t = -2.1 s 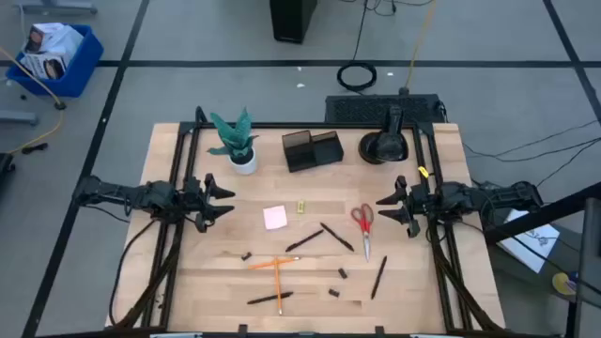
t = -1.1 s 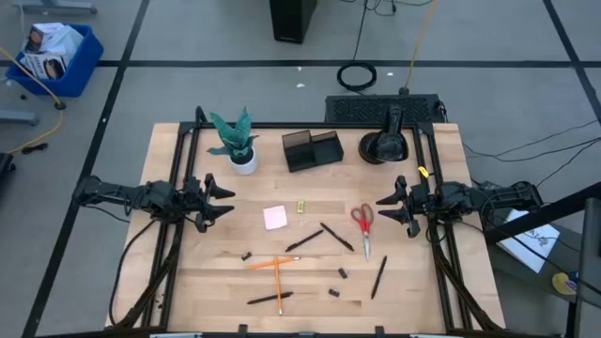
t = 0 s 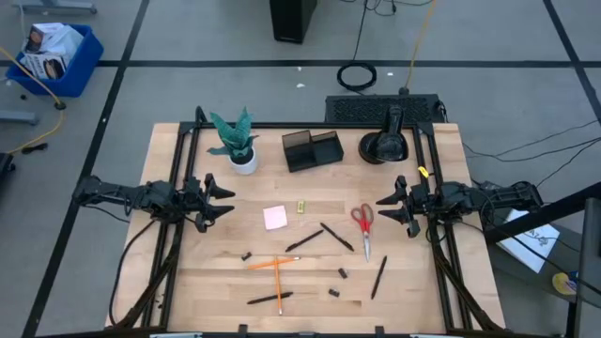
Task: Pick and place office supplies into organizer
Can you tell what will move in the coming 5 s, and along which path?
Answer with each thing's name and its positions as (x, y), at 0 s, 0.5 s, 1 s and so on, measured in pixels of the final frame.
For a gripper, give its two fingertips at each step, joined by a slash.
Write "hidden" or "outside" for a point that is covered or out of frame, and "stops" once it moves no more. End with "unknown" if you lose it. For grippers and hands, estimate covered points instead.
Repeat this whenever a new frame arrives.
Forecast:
robot's left gripper: (237, 195)/(235, 207) (236, 192)/(235, 204) (233, 184)/(232, 196) (230, 176)/(231, 186) stops
robot's right gripper: (377, 214)/(375, 206) (378, 212)/(376, 205) (378, 211)/(376, 204) (376, 220)/(373, 214) (353, 231)/(351, 223) (335, 252)/(334, 241) (356, 219)/(357, 216) (370, 210)/(373, 207) (368, 212)/(373, 207) stops

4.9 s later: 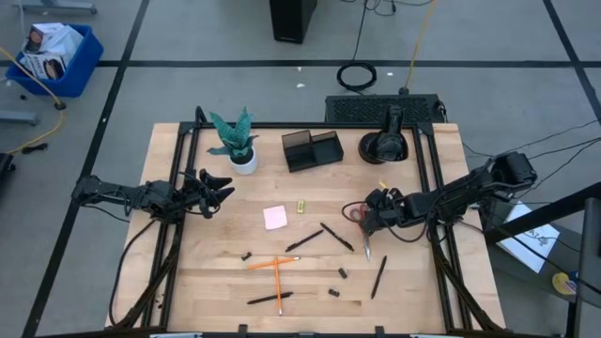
red-handled scissors: (364, 228) (368, 229) (364, 231) (348, 227) (340, 222) (337, 220) (335, 216) stops
black pen: (378, 277) (383, 280) (393, 287) (399, 294) (405, 299) stops
robot's left gripper: (233, 179)/(235, 189) (232, 177)/(233, 186) (234, 181)/(233, 190) (236, 186)/(235, 193) (244, 189)/(245, 194) (266, 195)/(268, 202) (287, 195)/(289, 201) (308, 200)/(312, 204) (316, 206)/(322, 210) (319, 206)/(325, 210) (326, 206)/(331, 211)
robot's right gripper: (365, 213)/(370, 207) (365, 211)/(366, 210) (358, 211)/(359, 211) (342, 209)/(343, 208) (335, 203)/(335, 202) (332, 201)/(333, 200) (331, 196)/(332, 195) stops

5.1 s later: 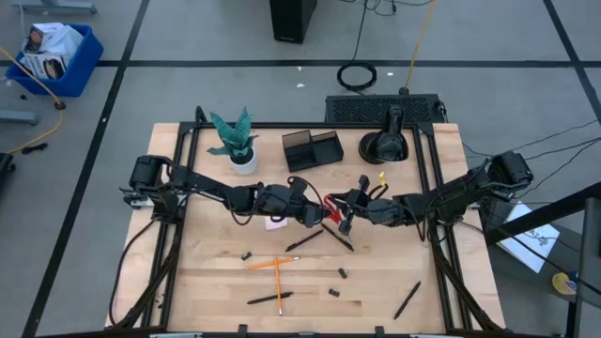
red-handled scissors: (334, 215) (333, 216) (333, 221) (320, 197) (302, 157) (295, 123) (290, 122) (294, 126) (300, 131) (307, 134) (310, 136)
robot's left gripper: (326, 208)/(331, 212) (327, 213)/(327, 213) (324, 216)/(324, 217) (312, 196)/(313, 197) (294, 155)/(295, 156) (286, 121)/(288, 122) (281, 115)/(283, 116) (288, 125)/(290, 126) (291, 128)/(295, 130) (296, 127)/(305, 134) (304, 179)/(307, 190)
robot's right gripper: (328, 197)/(329, 195) (328, 197)/(329, 195) (327, 204)/(329, 198) (349, 204)/(351, 198) (352, 208)/(354, 201) (352, 208)/(354, 201) (351, 206)/(354, 199) (351, 206)/(354, 199) (351, 206)/(354, 199) (351, 207)/(354, 200) (349, 221)/(350, 214)

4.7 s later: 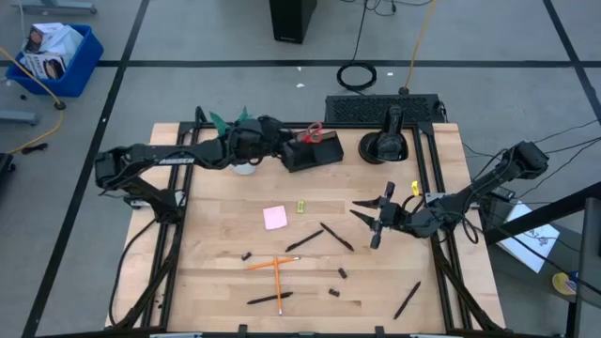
black binder clip: (246, 256) (246, 256) (246, 256) (246, 256) (246, 256) (246, 256) (246, 256) (246, 256) (251, 256) (265, 244) (285, 221)
robot's left gripper: (299, 136)/(307, 144) (297, 198)/(300, 212) (263, 222)/(269, 235) (244, 241)/(250, 255) (241, 244)/(247, 257) (244, 249)/(249, 262) (244, 248)/(250, 261) (245, 251)/(249, 258) (250, 254)/(250, 255) (264, 240)/(264, 241) (284, 216)/(285, 217)

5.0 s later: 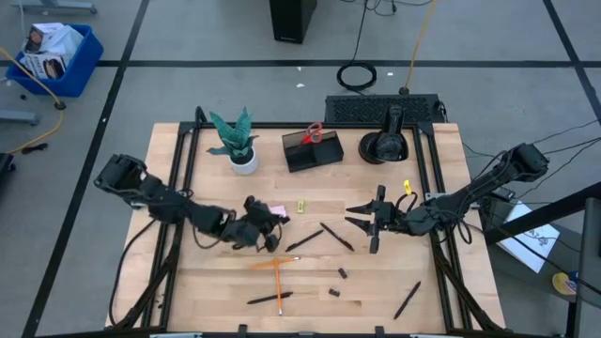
black binder clip: (285, 221) (298, 192) (296, 173) (294, 158) (294, 155) (302, 155) hidden hidden hidden hidden hidden
robot's left gripper: (284, 216)/(285, 217) (295, 187)/(295, 187) (293, 162)/(293, 163) (290, 154)/(290, 154) (291, 149)/(292, 150) (301, 151)/(302, 151) (303, 154)/(303, 155) (299, 155)/(304, 160) (295, 157)/(302, 164) (291, 193)/(295, 203) (279, 217)/(284, 229)
robot's right gripper: (345, 217)/(346, 210) (345, 217)/(346, 210) (345, 215)/(346, 208) (346, 209)/(348, 203) (346, 209)/(348, 203) (347, 209)/(348, 202) (346, 209)/(348, 203) (346, 209)/(348, 203) (346, 210)/(348, 204) (349, 231)/(349, 225) (359, 276)/(357, 269)

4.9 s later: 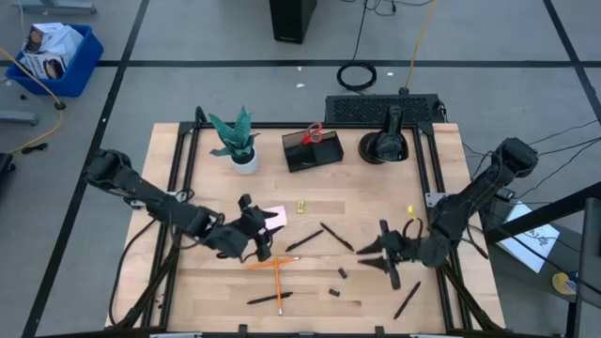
black binder clip: (343, 273) (343, 273) (343, 273) (343, 273) (343, 273) (343, 273) (343, 273) (340, 269) (332, 259) (314, 226) (300, 186)
robot's left gripper: (280, 213)/(285, 225) (276, 229)/(280, 241) (274, 235)/(277, 248) stops
robot's right gripper: (358, 264)/(357, 257) (346, 311)/(346, 303) (356, 285)/(359, 278) (352, 273)/(355, 267) (349, 273)/(353, 267) (344, 274)/(347, 269) (342, 272)/(344, 268) (342, 273)/(342, 273) (334, 258)/(334, 258) (317, 221)/(317, 221) (303, 189)/(303, 189)

